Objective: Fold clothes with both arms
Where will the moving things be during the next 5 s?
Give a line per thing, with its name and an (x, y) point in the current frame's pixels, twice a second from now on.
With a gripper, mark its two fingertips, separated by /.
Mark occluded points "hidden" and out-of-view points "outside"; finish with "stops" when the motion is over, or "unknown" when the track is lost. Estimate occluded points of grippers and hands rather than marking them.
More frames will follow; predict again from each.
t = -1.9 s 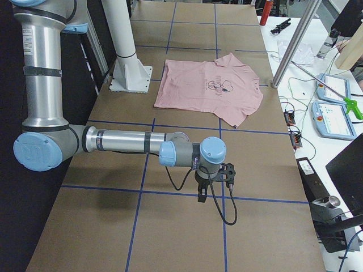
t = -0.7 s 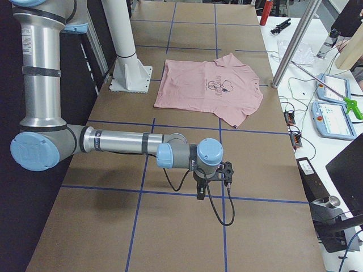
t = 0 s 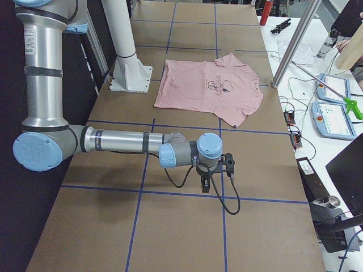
robot's left gripper: outside outside outside outside outside outside outside outside outside outside (211, 1)/(211, 3)
robot's right gripper: (208, 158)/(209, 176) (226, 123)/(226, 138) (239, 115)/(236, 125) (238, 119)/(236, 128) (238, 123)/(236, 129) (238, 125)/(236, 130) (239, 122)/(239, 122) (240, 108)/(240, 108) (241, 106)/(240, 106) (245, 104)/(244, 107) (246, 95)/(246, 105)

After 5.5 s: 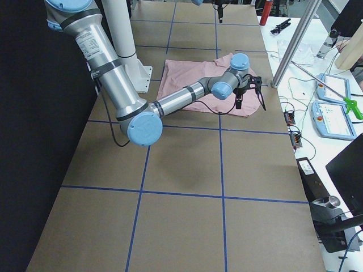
robot's left gripper: (220, 23)/(221, 26) (230, 44)/(231, 48) (231, 53)/(232, 58) (229, 53)/(230, 58) (230, 55)/(230, 56) (232, 54)/(232, 54) (232, 61)/(232, 61) (235, 67)/(235, 67) (233, 66)/(234, 68) (216, 54)/(218, 57) (208, 51)/(209, 53)
robot's right gripper: (239, 95)/(238, 109) (225, 97)/(224, 112) (221, 97)/(220, 112) (221, 96)/(220, 111) (221, 95)/(220, 110) (222, 95)/(221, 110) (222, 95)/(221, 110) (222, 96)/(221, 111) (221, 95)/(220, 110) (205, 86)/(200, 99) (176, 86)/(168, 96)

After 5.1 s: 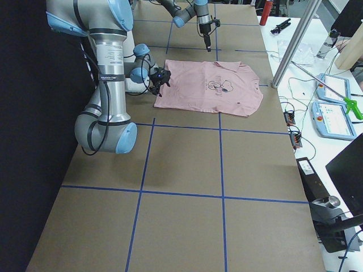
pink T-shirt: (209, 87) (209, 87) (209, 87) (209, 87) (209, 87) (209, 87) (209, 87) (209, 87) (209, 87) (206, 86) (201, 85)
robot's left gripper: (208, 50)/(209, 53) (207, 50)/(209, 53) (207, 50)/(209, 53) (207, 50)/(209, 53) (207, 50)/(209, 52) (194, 54)/(197, 56) (174, 57)/(178, 60) (164, 60)/(168, 64) (164, 61)/(167, 64) (166, 62)/(167, 63) (162, 57)/(162, 57)
robot's right gripper: (172, 87)/(164, 96) (161, 95)/(153, 103) (160, 101)/(153, 108) (159, 104)/(154, 109) (157, 104)/(157, 104) (157, 99)/(157, 99) (158, 98)/(158, 98) (159, 99)/(158, 99) (159, 99)/(159, 99) (159, 99)/(159, 99) (156, 97)/(156, 97)

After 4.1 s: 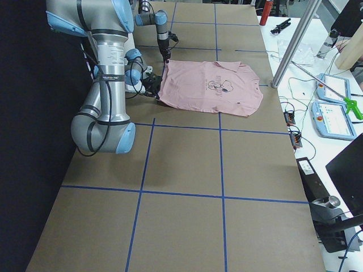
pink T-shirt: (209, 87) (205, 86) (200, 85) (202, 85) (209, 85) (217, 86) (221, 86) stops
robot's left gripper: (164, 61)/(167, 64) (166, 62)/(166, 62) (159, 54)/(159, 54) (162, 48)/(162, 48) (191, 51)/(191, 51) (215, 44)/(215, 44) (229, 49)/(229, 49) (233, 56)/(233, 56) (235, 60)/(235, 60) (233, 60)/(236, 61) (232, 55)/(235, 57)
robot's right gripper: (159, 99)/(158, 99) (159, 99)/(159, 99) (153, 96)/(153, 96) (160, 87)/(160, 87) (189, 85)/(189, 85) (214, 93)/(214, 93) (230, 99)/(230, 99) (234, 104)/(234, 104) (236, 108)/(236, 108) (237, 105)/(235, 108) (223, 98)/(218, 106)

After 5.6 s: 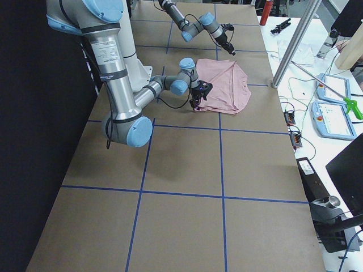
pink T-shirt: (221, 87) (221, 87) (221, 87) (210, 89) (196, 92) (183, 94) (183, 94) (183, 94) (183, 94) (183, 94) (186, 92)
robot's left gripper: (231, 55)/(234, 56) (231, 55)/(234, 56) (231, 55)/(234, 56) (231, 54)/(234, 55) (228, 55)/(231, 56) (217, 57)/(220, 57) (194, 60)/(198, 62) (185, 63)/(188, 67) (186, 64)/(189, 68) (189, 66)/(189, 67) (198, 62)/(198, 62)
robot's right gripper: (205, 101)/(199, 110) (202, 104)/(196, 112) (198, 108)/(197, 110) (187, 107)/(187, 107) (159, 98)/(159, 99) (143, 98)/(143, 98) (160, 90)/(153, 97) (174, 86)/(164, 96) stops

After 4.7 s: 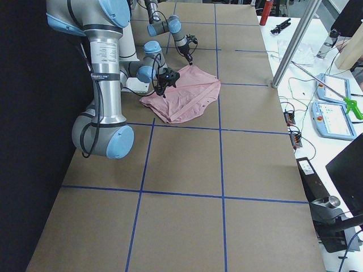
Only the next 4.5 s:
pink T-shirt: (183, 94) (188, 90) (196, 88) (205, 86) (207, 85) stops
robot's left gripper: (191, 65)/(191, 65) (204, 60)/(204, 60) (231, 61)/(231, 61) (239, 62)/(240, 62) (230, 53)/(232, 54) (229, 52)/(232, 53) (229, 52)/(232, 53) (229, 52)/(232, 53) (221, 51)/(223, 51) (189, 59)/(193, 60)
robot's right gripper: (175, 88)/(165, 98) (175, 88)/(165, 98) (175, 87)/(165, 97) (177, 83)/(168, 92) (181, 82)/(172, 90) (180, 88)/(172, 96) (178, 91)/(172, 97) (175, 94)/(175, 95) (175, 92)/(175, 92) (176, 90)/(175, 91)

